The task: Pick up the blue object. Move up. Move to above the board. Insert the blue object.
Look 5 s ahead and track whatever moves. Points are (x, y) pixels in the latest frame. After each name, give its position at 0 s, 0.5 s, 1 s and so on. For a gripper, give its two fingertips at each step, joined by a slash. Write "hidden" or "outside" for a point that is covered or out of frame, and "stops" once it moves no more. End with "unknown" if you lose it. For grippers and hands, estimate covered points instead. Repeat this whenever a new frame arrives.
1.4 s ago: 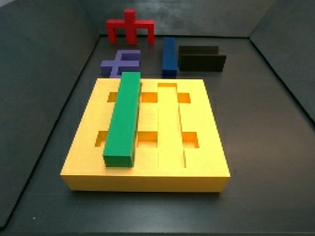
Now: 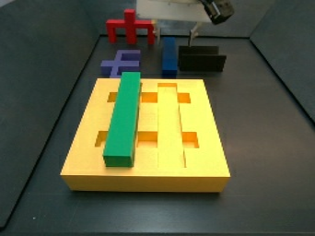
blue rectangular bar: (169, 57) (169, 57) (168, 57) (166, 56) (165, 56) (165, 54) (167, 47) hidden hidden hidden hidden
robot gripper: (158, 44)/(190, 46) (154, 51)/(184, 53) (154, 55)/(177, 56) (158, 54)/(174, 55) (157, 54)/(174, 54) (158, 51)/(174, 51) (159, 42)/(176, 42) outside outside outside outside

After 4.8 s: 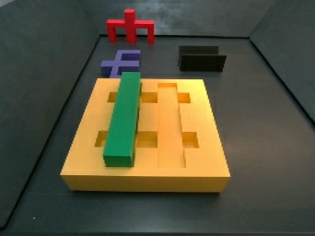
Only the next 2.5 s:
blue rectangular bar: hidden hidden (161, 29) (166, 74) (168, 106) (170, 118)
robot gripper: outside outside (145, 14)/(181, 17) (150, 63)/(182, 65) (153, 96)/(182, 98) (155, 107)/(182, 109)

